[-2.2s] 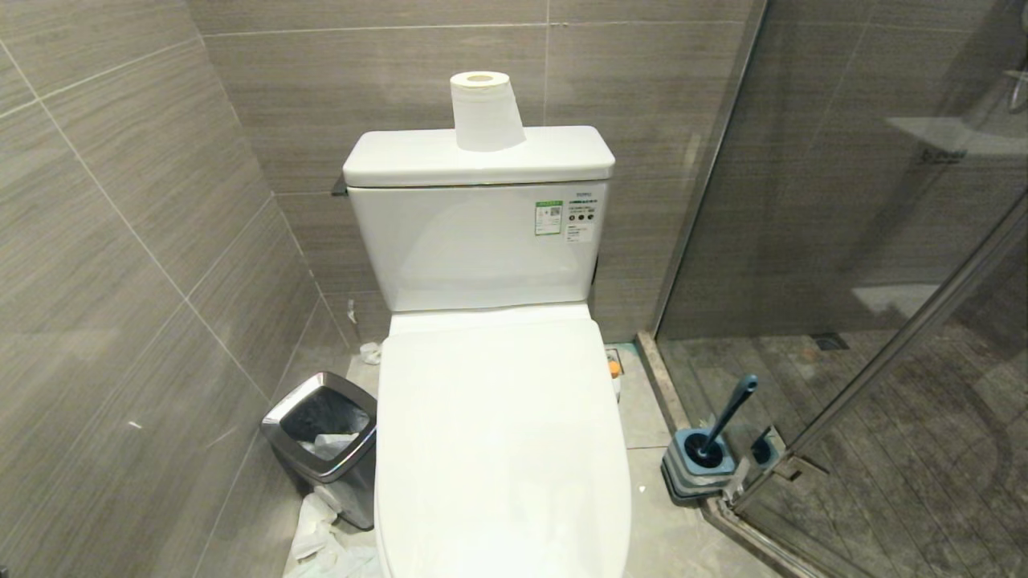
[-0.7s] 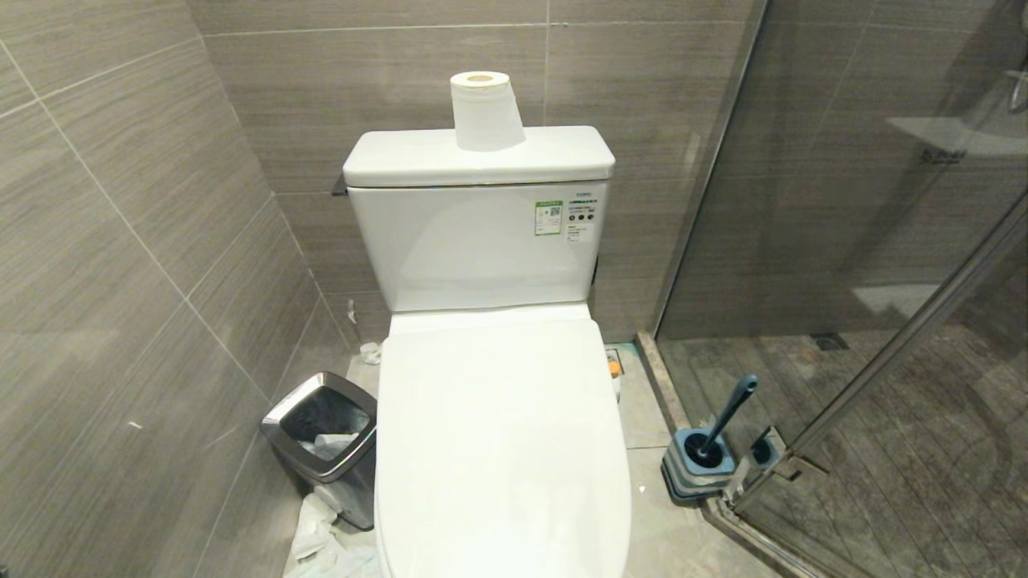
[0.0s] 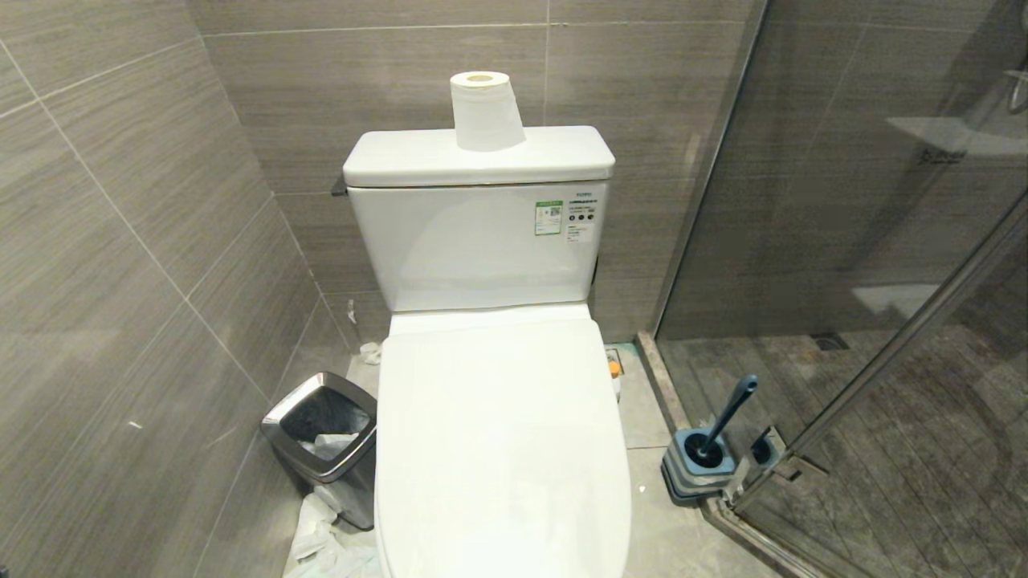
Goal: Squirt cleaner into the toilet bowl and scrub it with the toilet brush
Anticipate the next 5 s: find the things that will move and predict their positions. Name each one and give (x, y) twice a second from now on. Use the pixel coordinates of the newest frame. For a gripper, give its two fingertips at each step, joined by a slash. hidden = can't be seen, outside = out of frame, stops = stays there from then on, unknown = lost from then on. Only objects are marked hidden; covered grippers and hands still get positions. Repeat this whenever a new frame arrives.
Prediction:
robot's left gripper: outside outside outside outside (38, 198)/(42, 198) (187, 261)/(189, 261) (246, 343)/(247, 343) (308, 446)/(308, 446) (317, 481)/(326, 473) (338, 491)/(352, 481) (345, 500)/(363, 489)

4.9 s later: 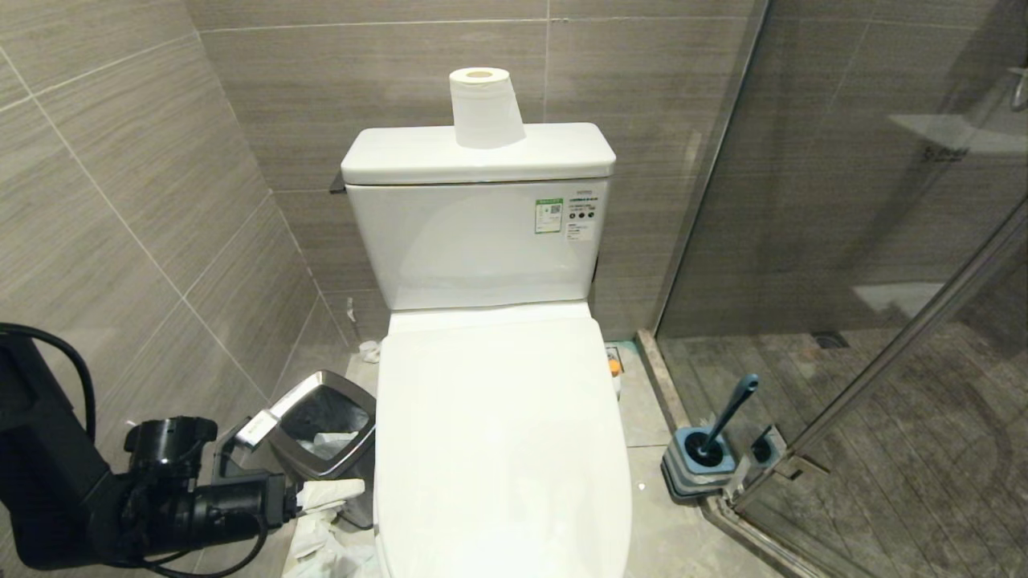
robot's left gripper: (344, 496)/(362, 487) (353, 509)/(371, 498) (378, 510)/(396, 508) (354, 508)/(375, 499) (348, 507)/(371, 497) (348, 493)/(370, 484) (342, 489)/(364, 480) (338, 488)/(361, 478) (338, 488)/(361, 476) (339, 493)/(357, 480) (351, 493)/(370, 485)

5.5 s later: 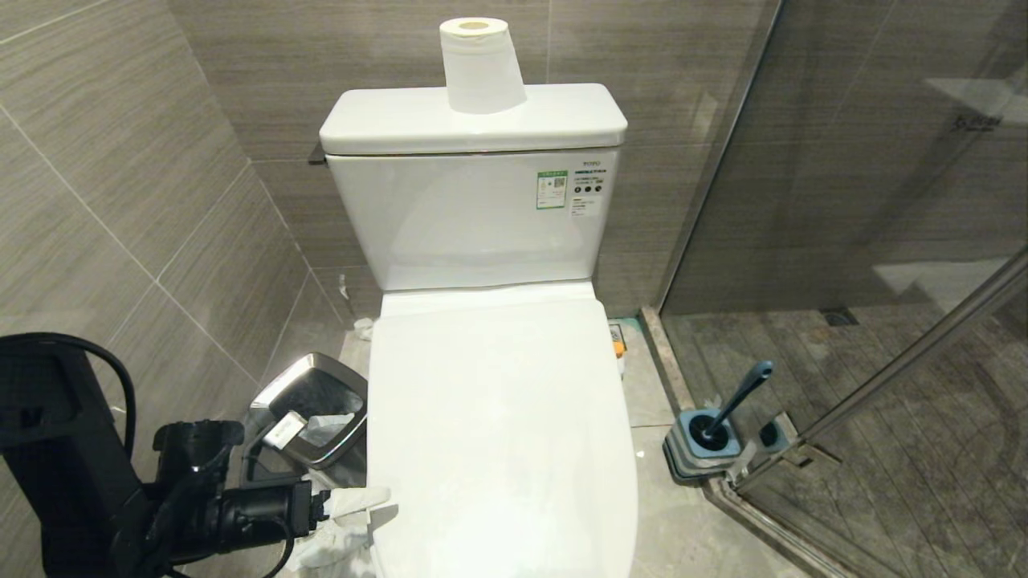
white toilet lid and seat: (501, 450) (502, 450) (503, 450) (504, 450) (505, 450) (505, 448) (502, 439) (500, 429) (498, 418) (496, 395) (493, 372)
robot's left gripper: (367, 498)/(388, 494) (377, 502)/(399, 503) (391, 518)/(413, 523) (398, 525)/(413, 531) (401, 518)/(409, 523) (399, 489)/(403, 486) (389, 464)/(389, 446) (378, 455)/(371, 439) (379, 442)/(364, 431) (384, 427)/(364, 423) (379, 411)/(346, 402)

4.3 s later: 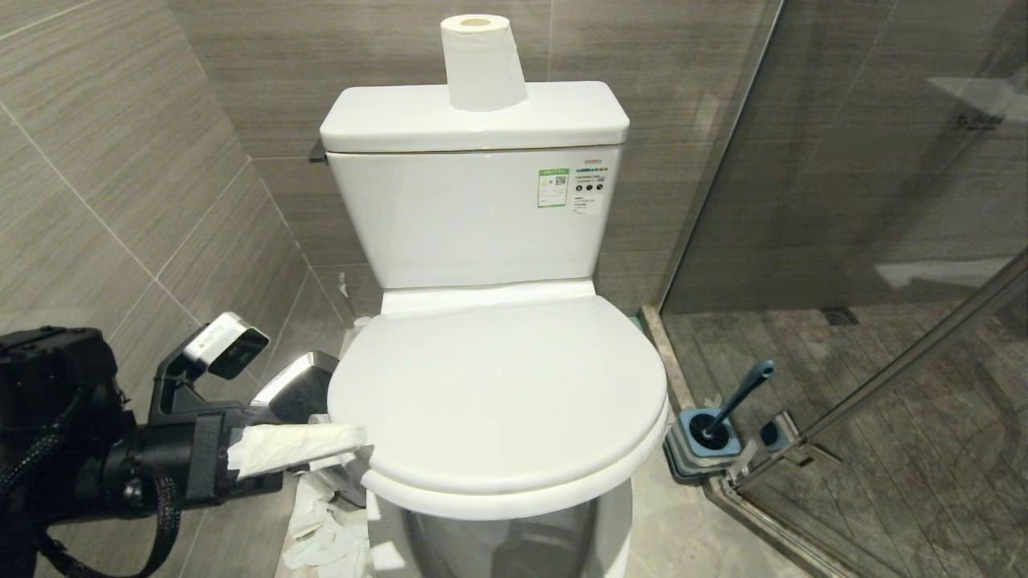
white toilet lid and seat: (496, 406) (495, 382) (492, 359) (493, 307) (486, 236) (476, 183) (479, 167) stops
robot's left gripper: (384, 436)/(366, 431) (382, 417)/(354, 406) (376, 395)/(339, 387) (373, 332)/(342, 315) (366, 235)/(342, 175) (357, 166)/(350, 111) (354, 172)/(368, 147) (354, 168)/(379, 149) (358, 177)/(388, 159) (359, 184)/(396, 170) (340, 162)/(363, 114)

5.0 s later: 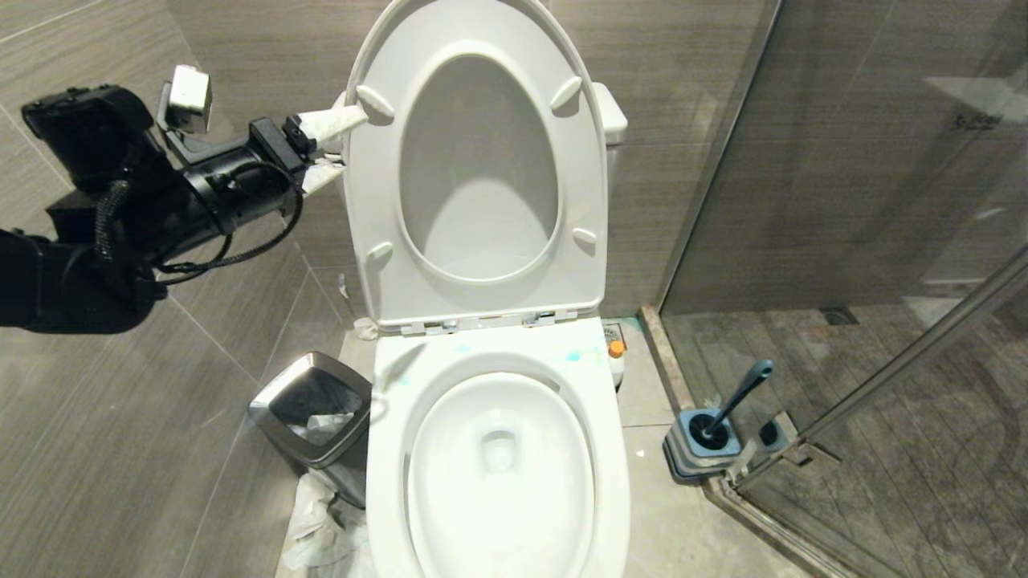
robot's left gripper: (340, 162)/(363, 114) (294, 117)/(308, 77) (165, 42)/(166, 40) outside outside outside outside outside stops

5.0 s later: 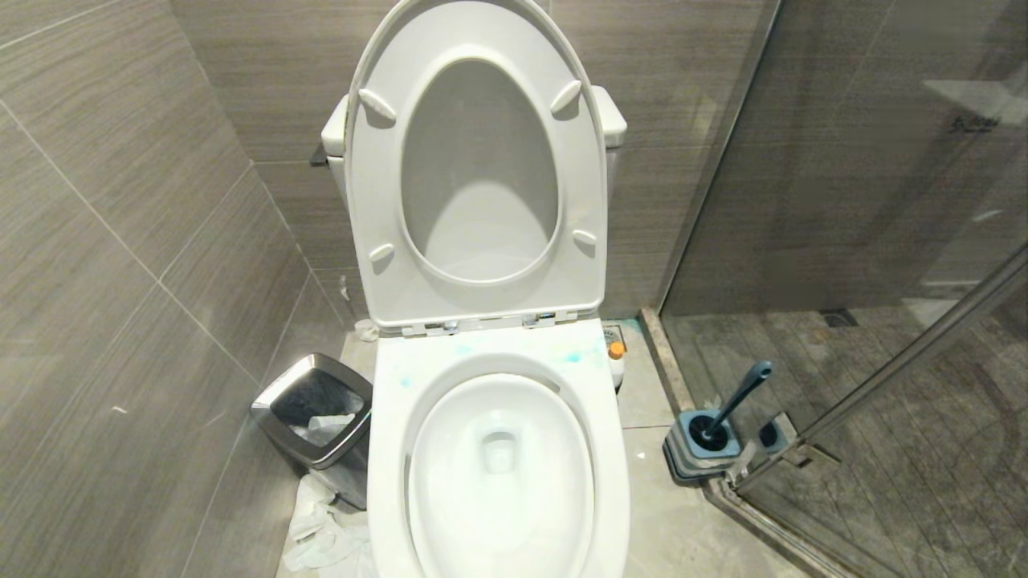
white toilet lid and seat: (477, 164) (477, 164) (472, 149) (464, 121) (456, 102) (450, 88) (443, 74) stops
robot's right gripper: outside outside outside outside outside outside outside outside (912, 415)/(914, 415) (819, 385)/(820, 385) (767, 404)/(768, 404)

